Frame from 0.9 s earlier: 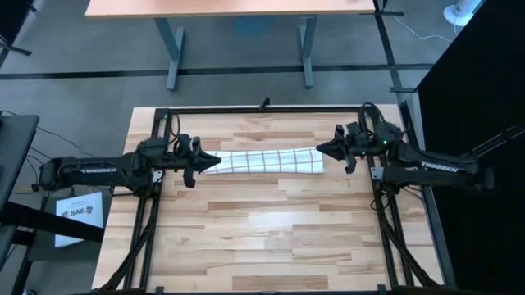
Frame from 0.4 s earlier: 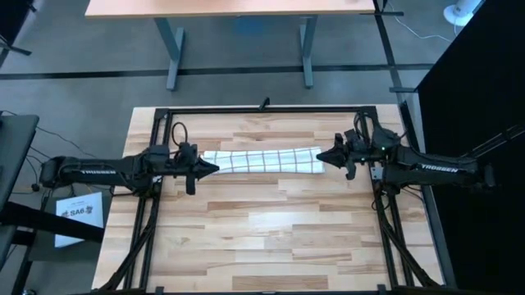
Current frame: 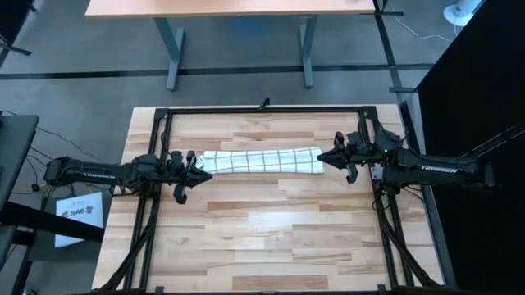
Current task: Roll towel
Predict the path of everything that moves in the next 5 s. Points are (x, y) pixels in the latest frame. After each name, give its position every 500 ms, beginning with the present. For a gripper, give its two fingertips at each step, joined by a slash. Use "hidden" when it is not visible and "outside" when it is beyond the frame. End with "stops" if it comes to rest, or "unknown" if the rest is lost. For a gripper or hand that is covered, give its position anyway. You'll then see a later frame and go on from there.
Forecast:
robot's left gripper: (212, 176)/(212, 176) (207, 176)/(207, 176) (199, 177)/(199, 177) (205, 177)/(205, 177) (206, 182)/(206, 182) (206, 178)/(206, 178) stops
robot's right gripper: (318, 157)/(318, 157) (326, 159)/(326, 159) (330, 158)/(330, 158) (325, 161)/(325, 161) (324, 167)/(324, 167) (326, 164)/(326, 164) (329, 172)/(329, 172) stops

